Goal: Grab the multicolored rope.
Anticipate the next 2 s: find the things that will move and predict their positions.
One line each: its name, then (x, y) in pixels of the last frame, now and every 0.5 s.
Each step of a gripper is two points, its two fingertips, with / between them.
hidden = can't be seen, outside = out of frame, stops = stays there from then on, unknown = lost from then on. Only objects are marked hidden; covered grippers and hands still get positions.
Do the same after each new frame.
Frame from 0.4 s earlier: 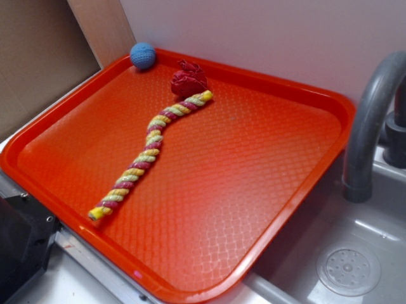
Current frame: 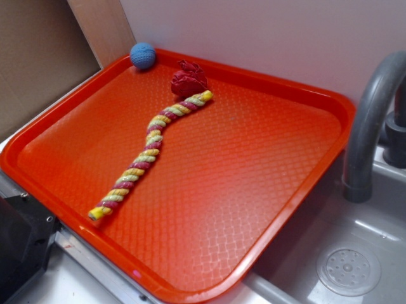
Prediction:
black robot gripper: outside outside (85, 95)/(131, 98) (127, 144)/(171, 159) (132, 153)/(175, 168)

